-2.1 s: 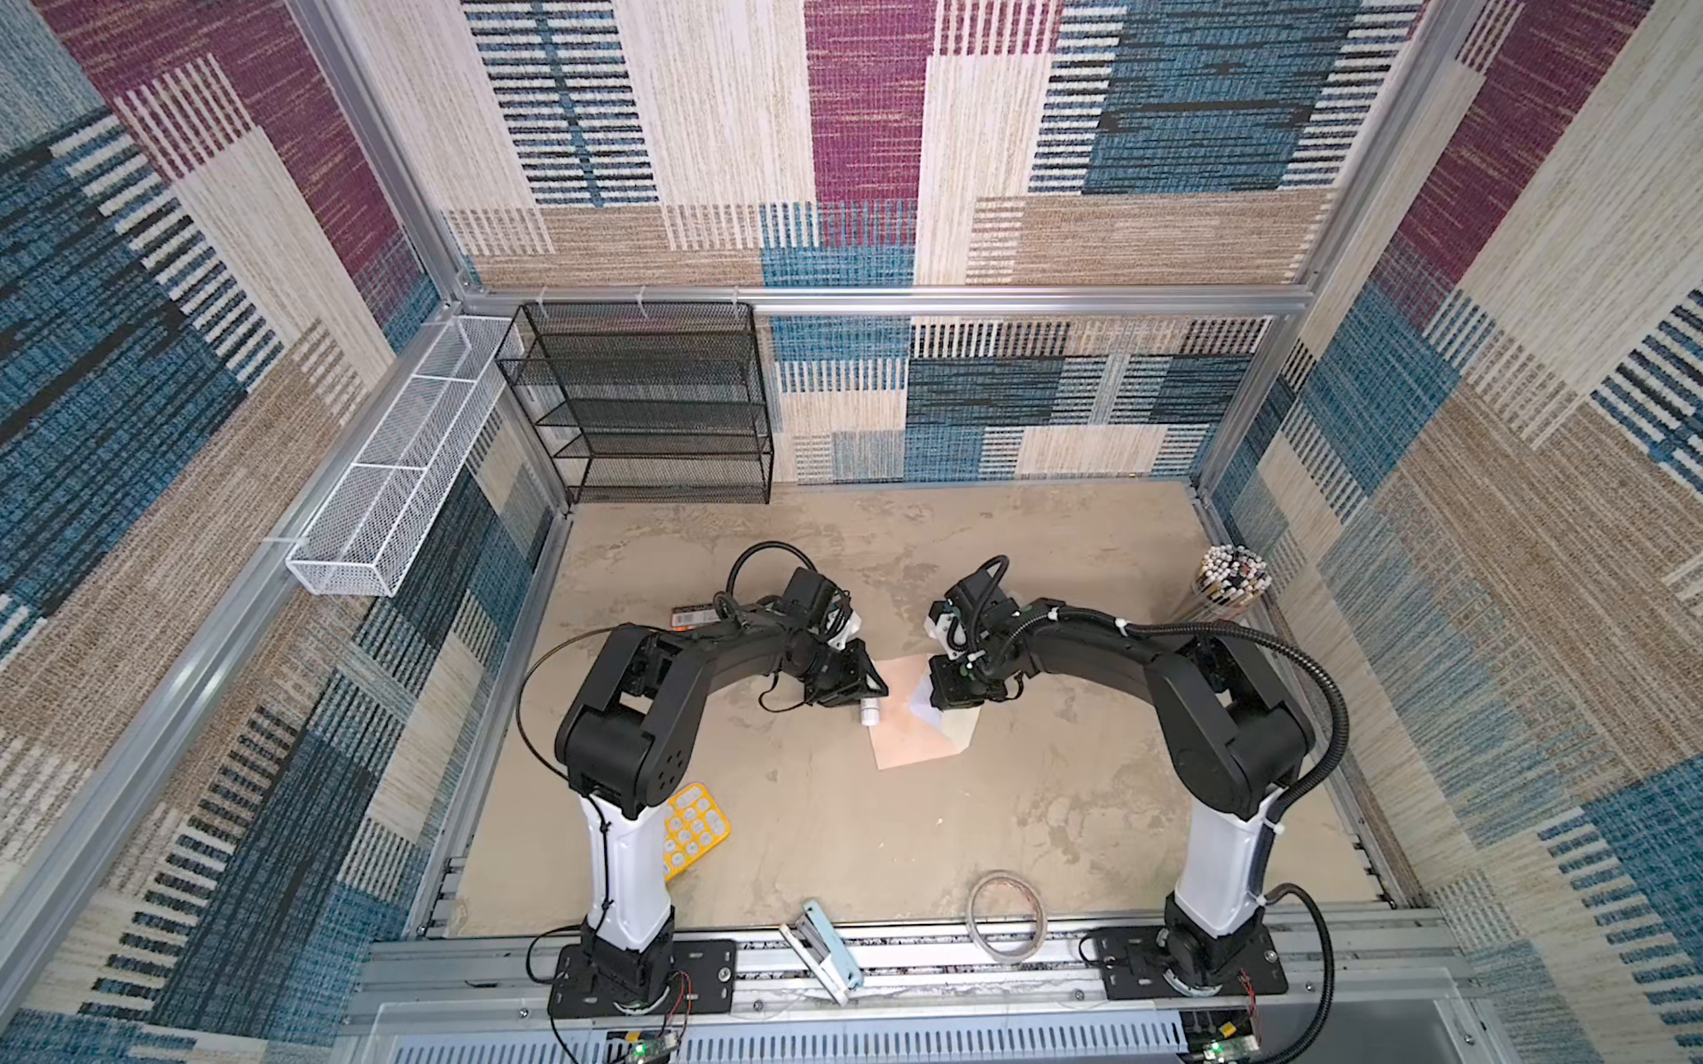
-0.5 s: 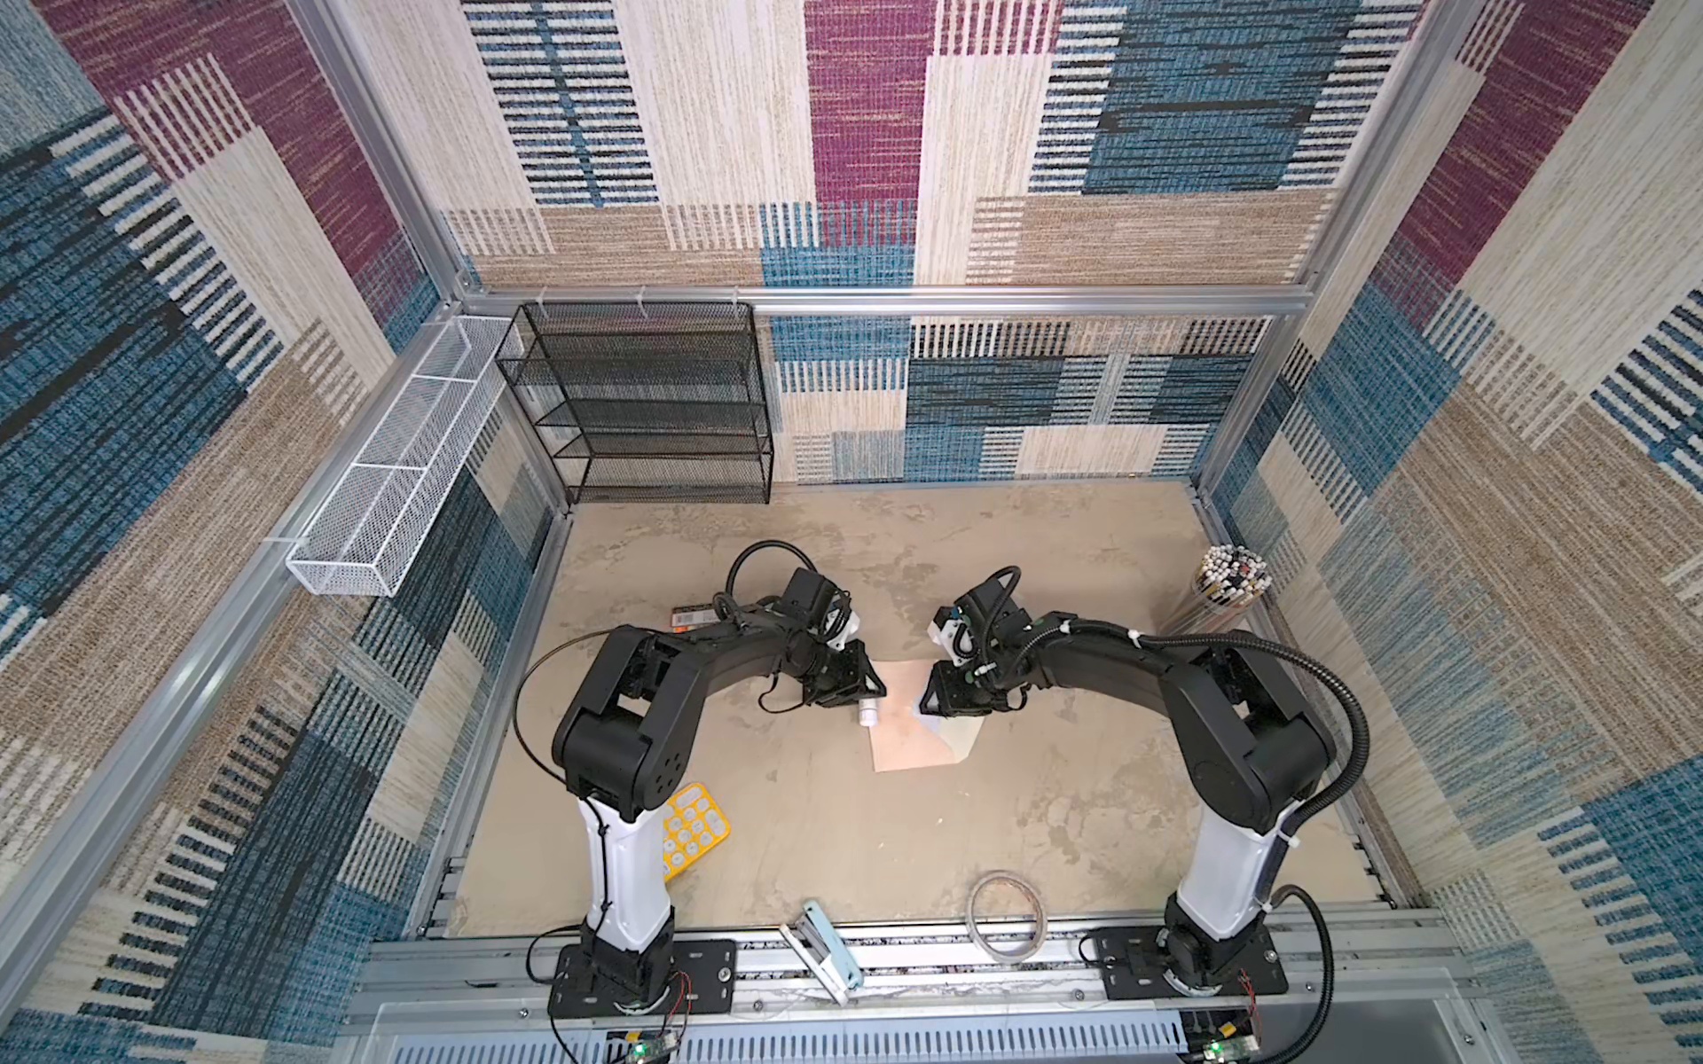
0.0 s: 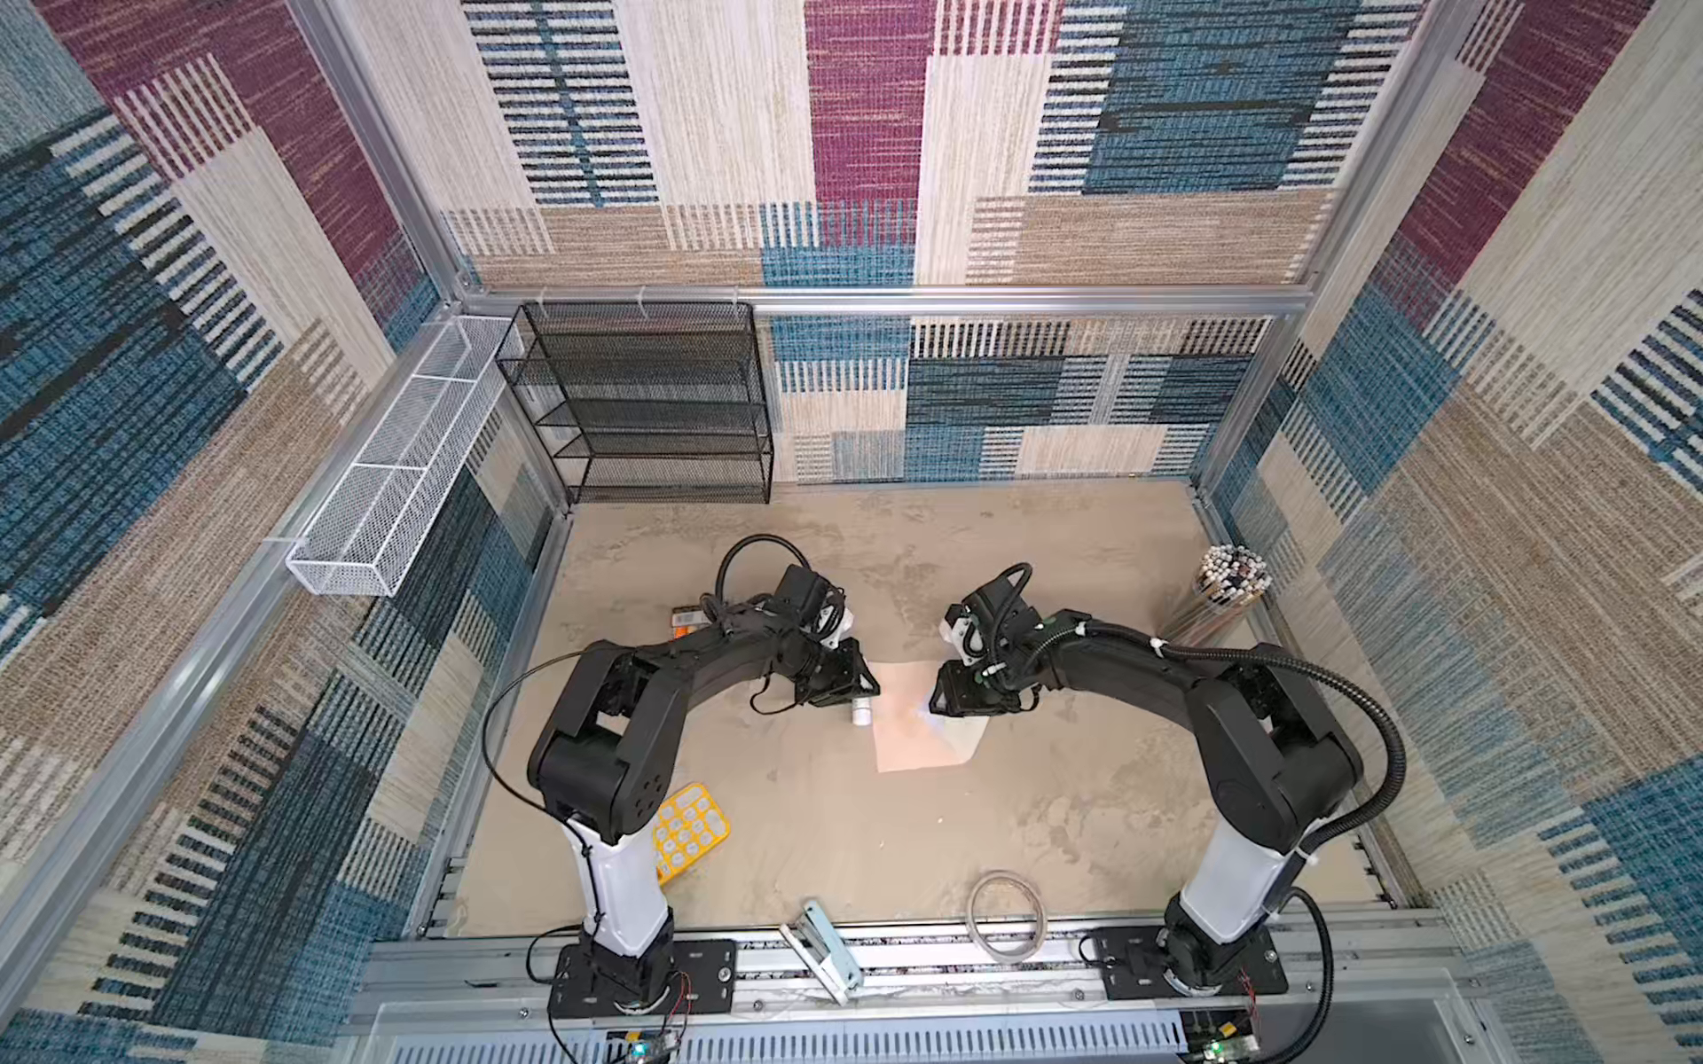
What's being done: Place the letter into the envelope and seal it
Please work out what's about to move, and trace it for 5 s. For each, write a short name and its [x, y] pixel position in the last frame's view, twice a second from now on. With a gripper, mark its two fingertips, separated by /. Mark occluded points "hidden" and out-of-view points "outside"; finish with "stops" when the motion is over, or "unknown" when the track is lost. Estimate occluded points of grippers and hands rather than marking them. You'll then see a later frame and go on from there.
white glue stick: [862, 700] [854, 737] [873, 739] [873, 739] [868, 737] [867, 729] stops
robot's left gripper: [866, 697]/[879, 692] [861, 736]/[874, 732] [880, 740]/[892, 736] [879, 737]/[891, 733] [872, 735]/[885, 731] [872, 729]/[885, 724] stops
robot's right gripper: [931, 708]/[954, 708] [940, 720]/[946, 720] [941, 723]/[941, 723] [933, 713]/[941, 713] [953, 679]/[971, 679] [997, 707]/[1011, 708] [1001, 715]/[1009, 716] [985, 712]/[992, 713] [949, 709]/[956, 709] [936, 712]/[943, 713] [924, 708]/[930, 708]

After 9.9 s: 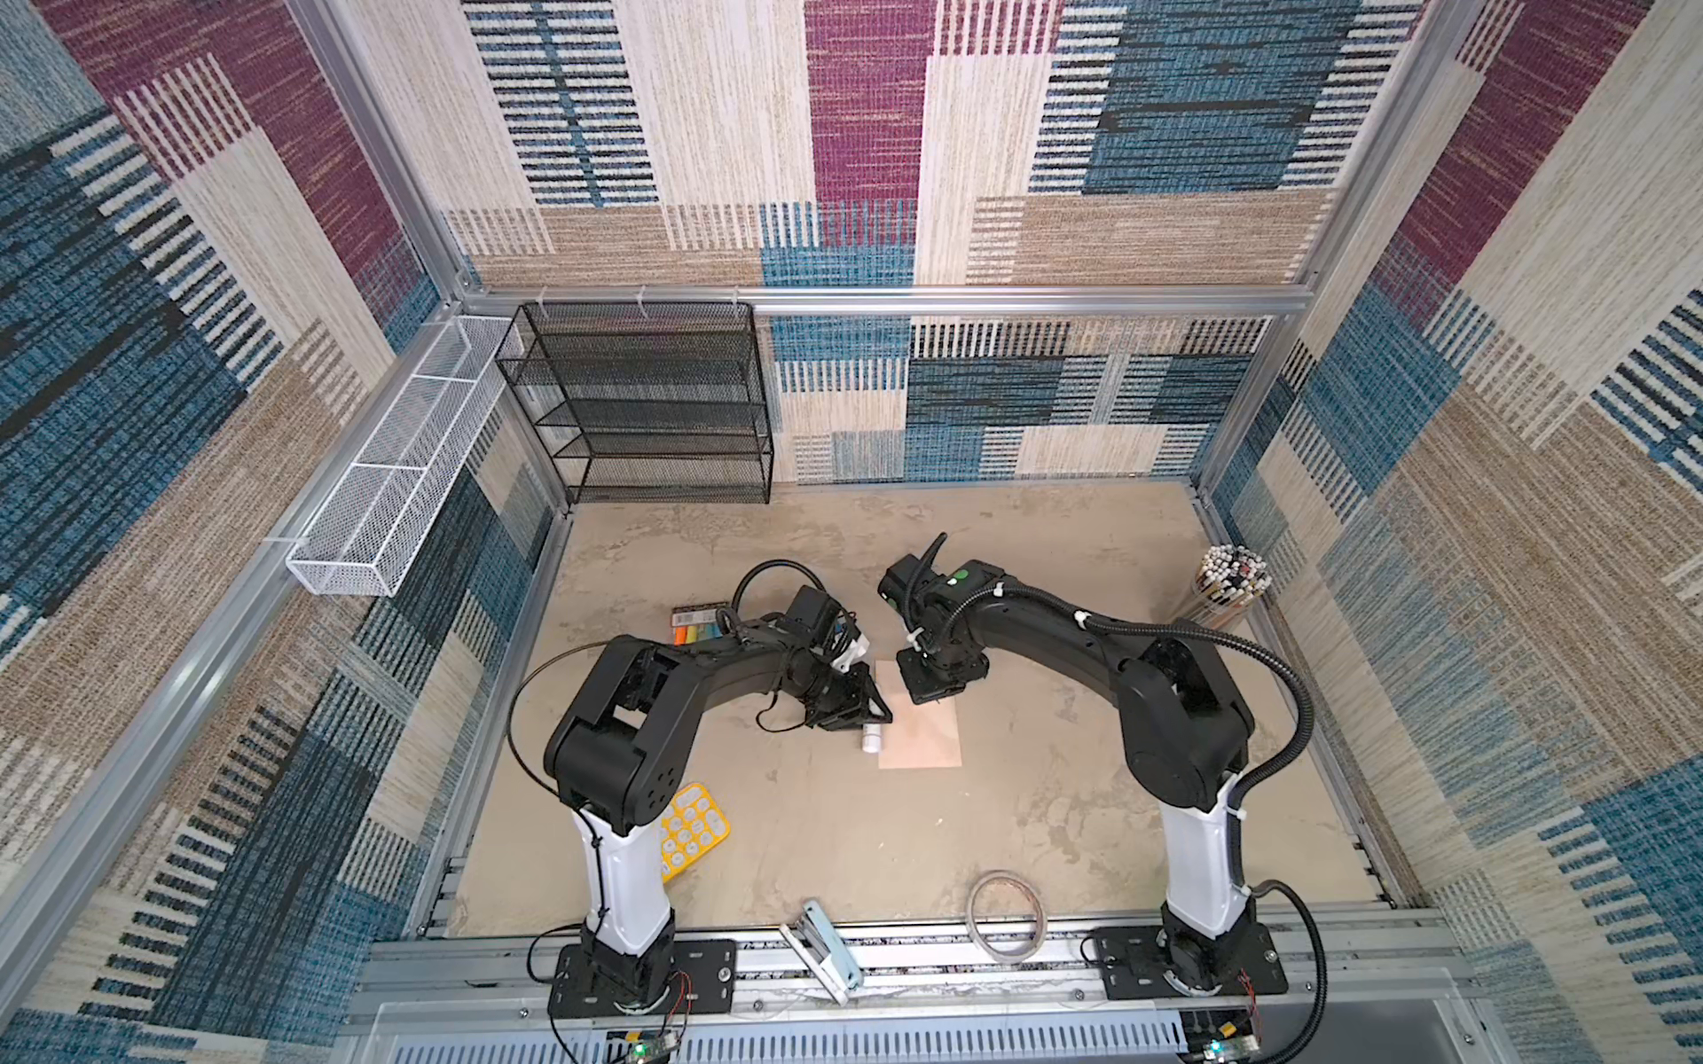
robot's right gripper: [932, 694]/[933, 693] [926, 716]/[926, 715] [925, 724]/[928, 723] [919, 727]/[927, 724] [907, 694]/[922, 689] [925, 700]/[926, 699] [924, 712]/[926, 712] stops

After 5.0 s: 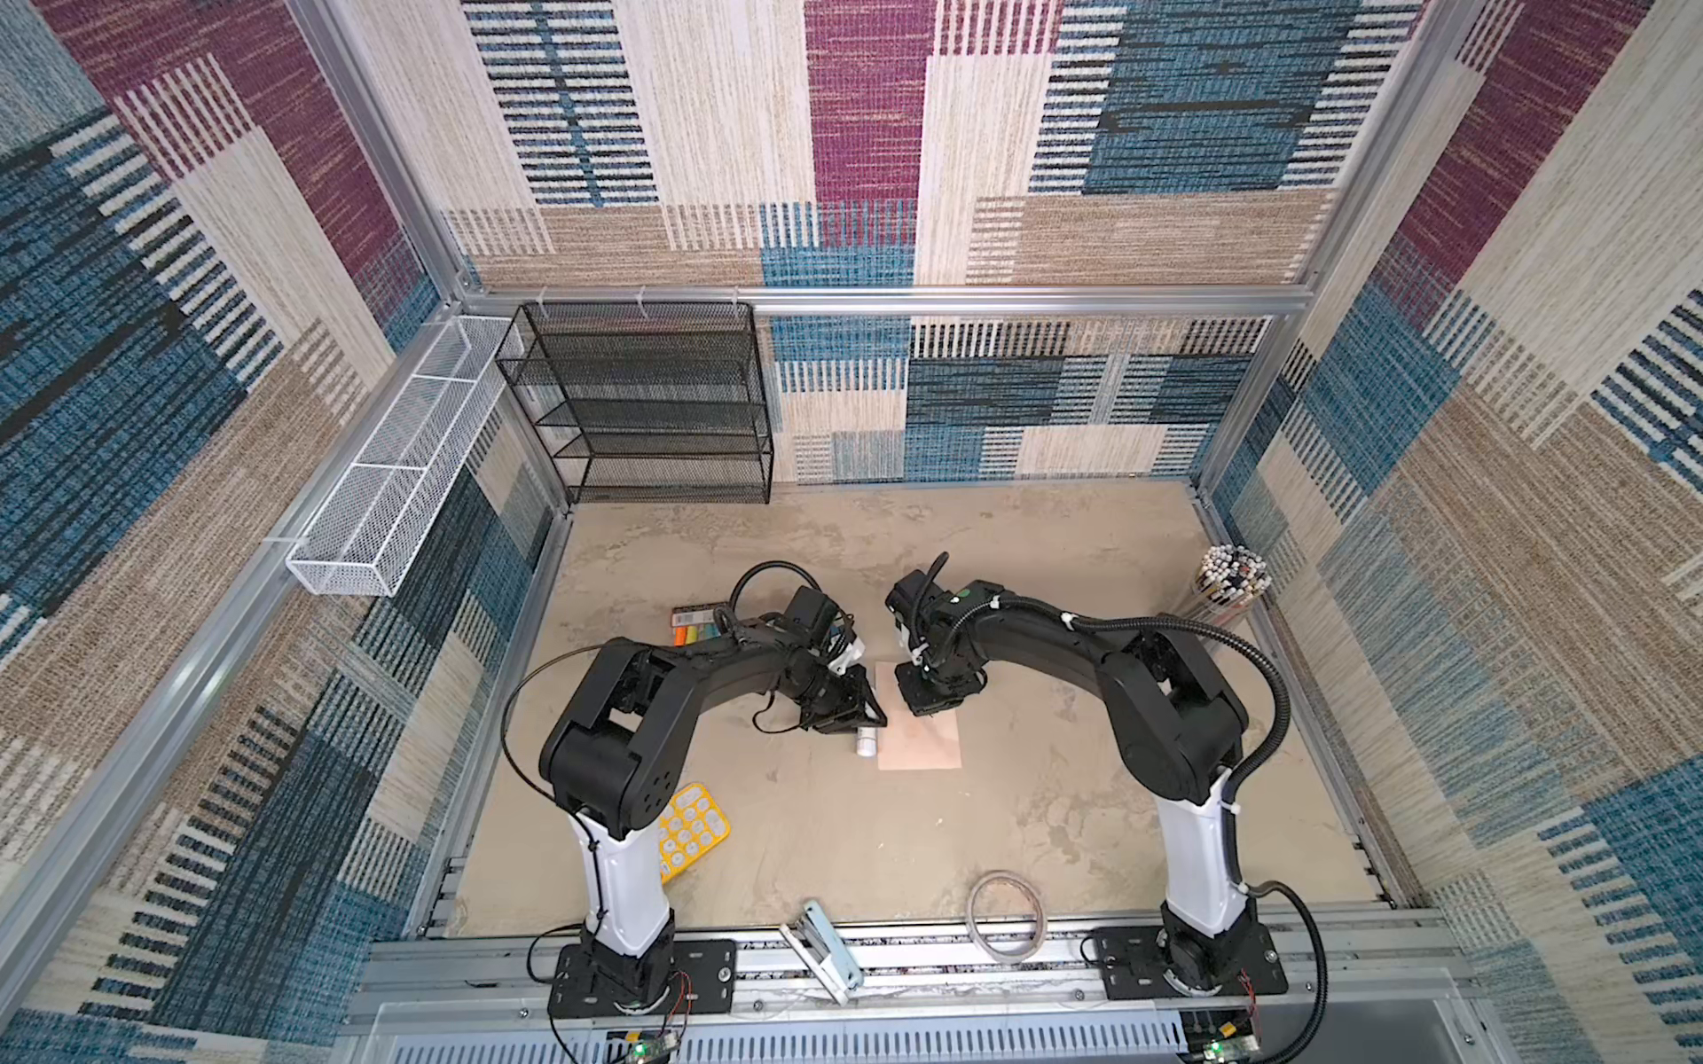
white glue stick: [868, 729] [868, 729] [868, 729] [869, 720] [877, 667] [903, 614] [935, 593] [949, 595] stops
robot's left gripper: [873, 729]/[886, 724] [873, 729]/[886, 725] [873, 729]/[886, 725] [873, 724]/[885, 719] [886, 667]/[898, 664] [910, 591]/[920, 592] [952, 580]/[961, 583] [969, 590]/[977, 595] [969, 591]/[981, 598] [960, 591]/[978, 603] [963, 582]/[975, 589]
robot's right gripper: [923, 720]/[929, 718] [919, 722]/[928, 719] [914, 715]/[926, 711] [925, 677]/[940, 673] [953, 632]/[971, 627] [943, 660]/[962, 641] [937, 661]/[950, 629] [939, 638]/[948, 619] stops

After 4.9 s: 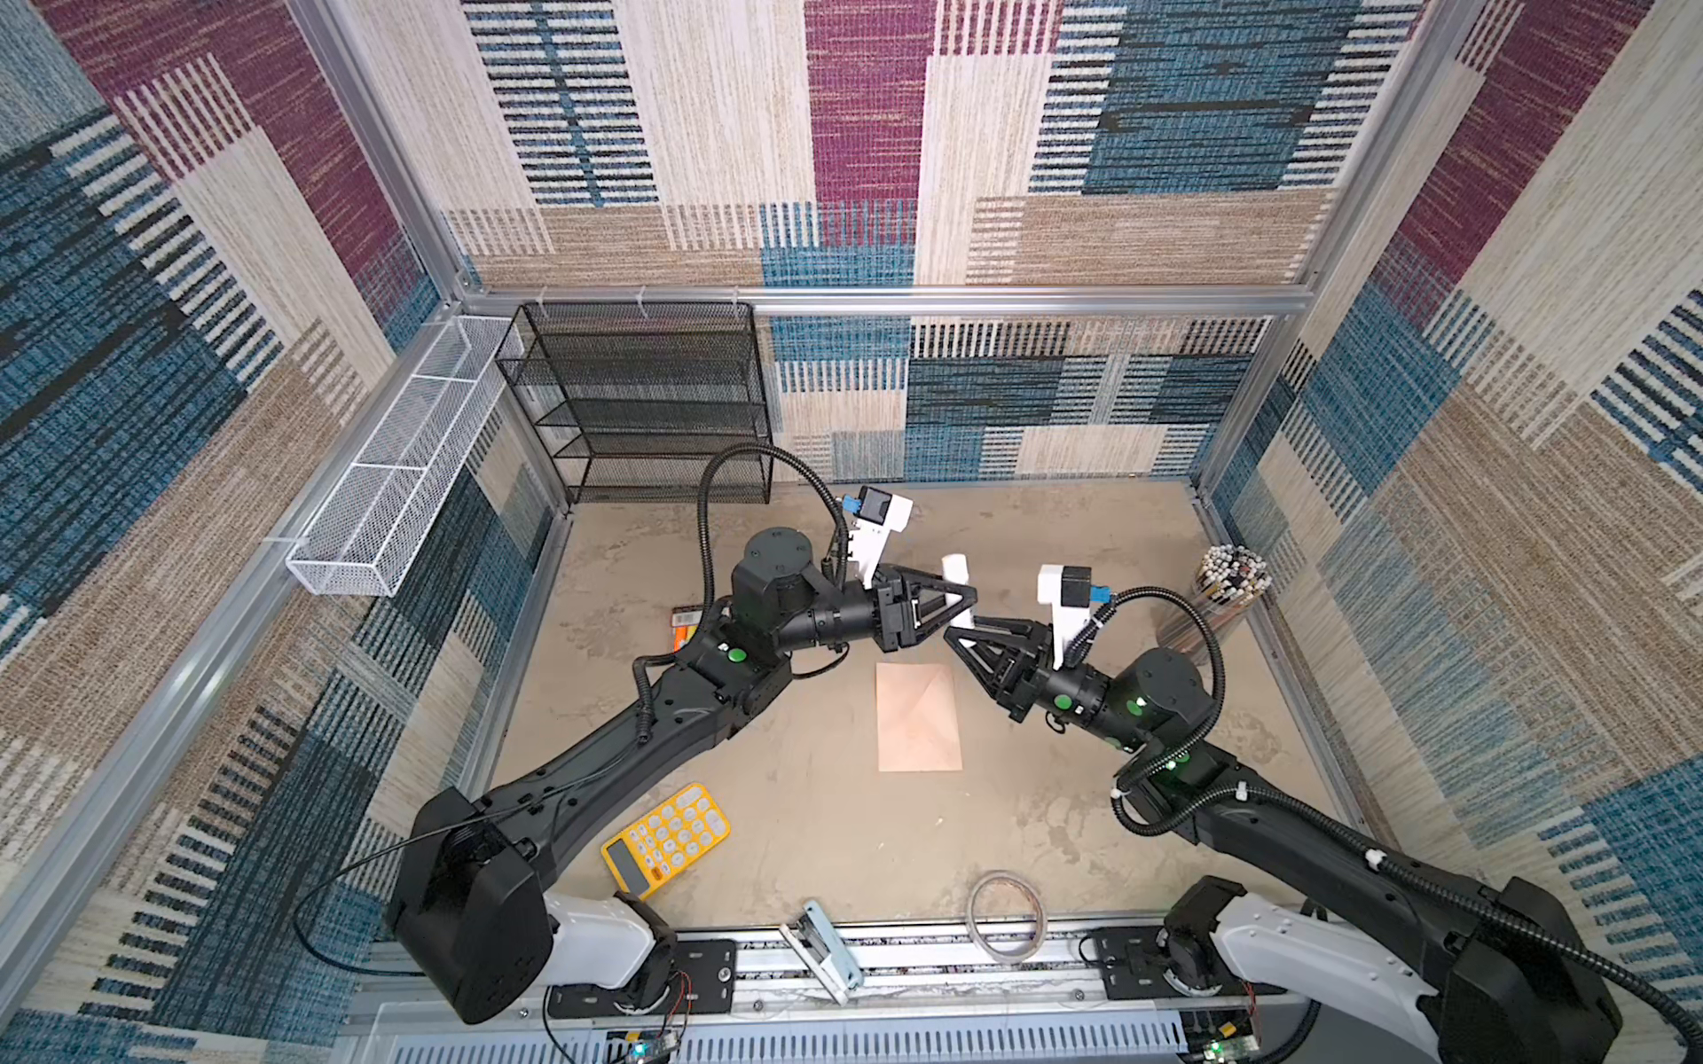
white glue stick: [958, 598] [956, 600] [955, 601] [953, 601] [948, 601] [939, 593] [926, 582] [916, 571] [921, 581] stops
robot's left gripper: [963, 587]/[974, 595] [969, 588]/[980, 594] [968, 593]/[976, 598] [967, 591]/[973, 595] [960, 594]/[968, 599] [953, 588]/[962, 592] [932, 572]/[945, 574] [936, 575]/[950, 576] [929, 564]/[937, 566] [941, 580]/[946, 585] [945, 584]/[950, 589]
robot's right gripper: [947, 631]/[952, 623] [943, 634]/[948, 626] [946, 631]/[950, 622] [940, 646]/[950, 627] [940, 645]/[946, 633] [929, 637]/[937, 627] [913, 612]/[929, 606] [912, 618]/[946, 608] [935, 641]/[956, 619] [918, 643]/[926, 626] [918, 642]/[925, 627]

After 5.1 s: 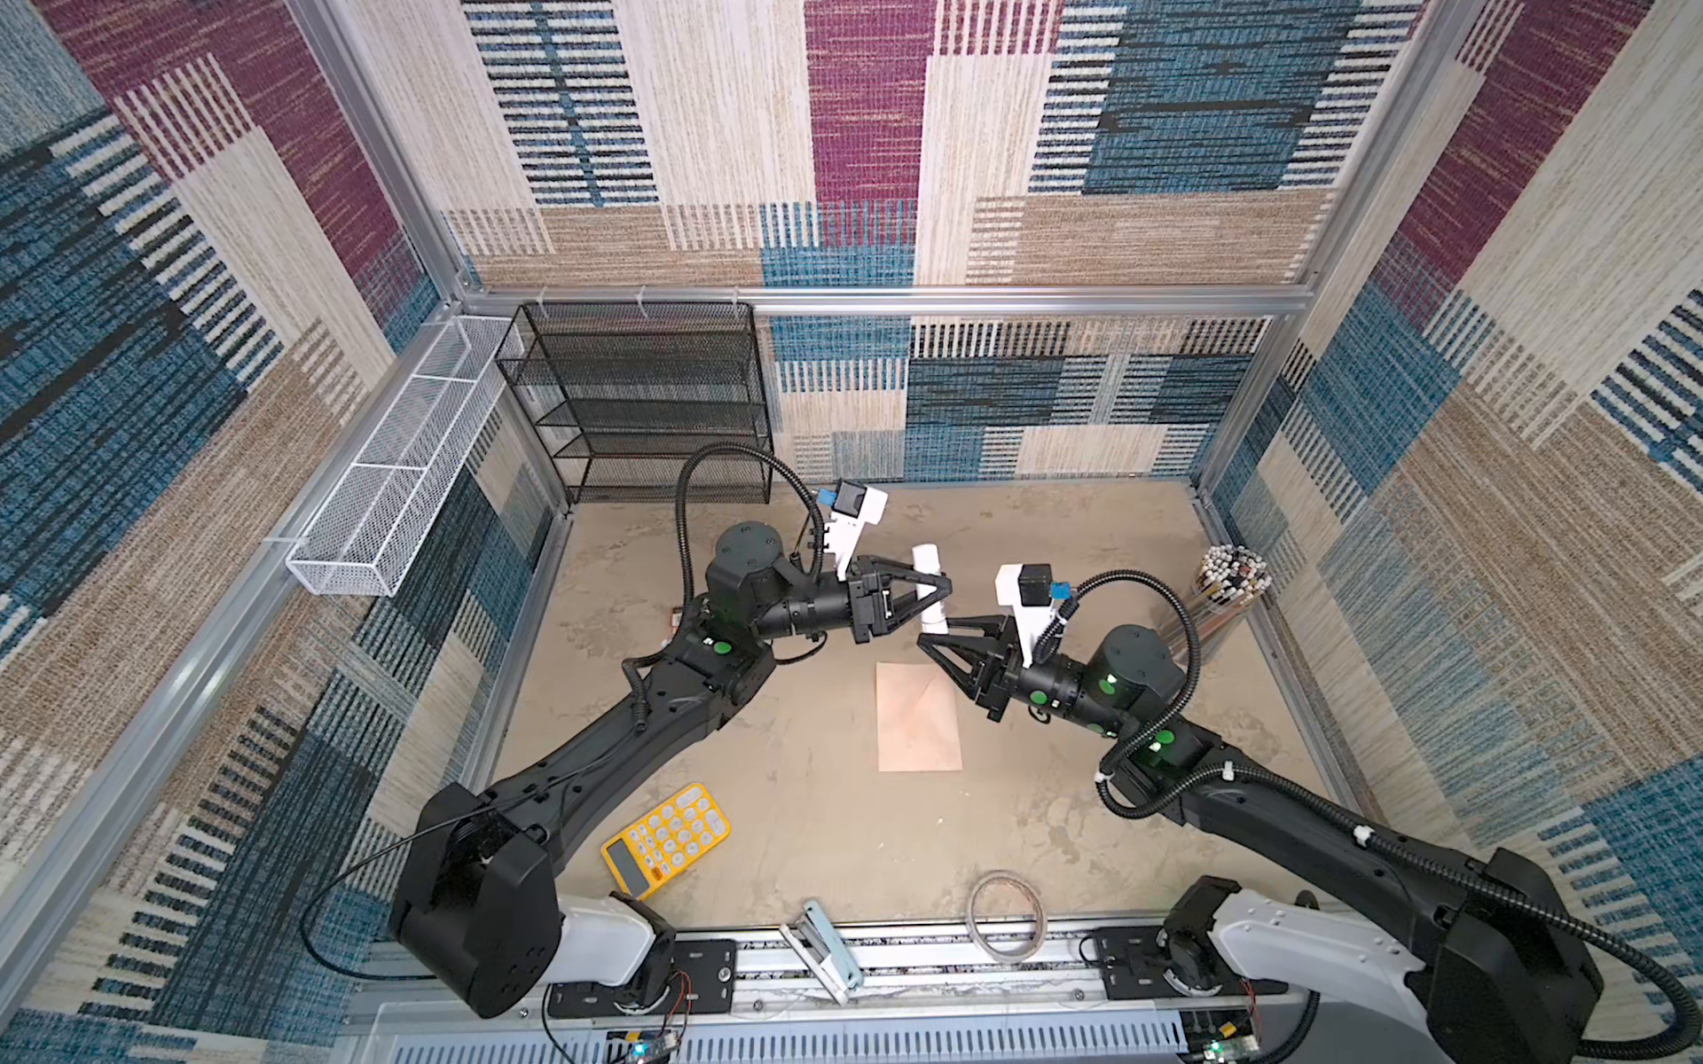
robot's left gripper: [945, 582]/[950, 587] [955, 573]/[964, 578] [946, 560]/[961, 563] [937, 567]/[951, 569] [903, 554]/[914, 556] [932, 576]/[937, 581] [935, 585]/[939, 590] [938, 584]/[942, 590] [942, 582]/[950, 589] [935, 572]/[948, 576] [932, 566]/[946, 567]
robot's right gripper: [919, 639]/[925, 627] [924, 627]/[932, 616] [921, 603]/[938, 596] [912, 615]/[955, 600] [935, 632]/[964, 608] [918, 642]/[932, 617] [908, 645]/[915, 627] [907, 641]/[912, 629] [915, 634]/[922, 624] [915, 614]/[931, 608] [917, 610]/[935, 604]

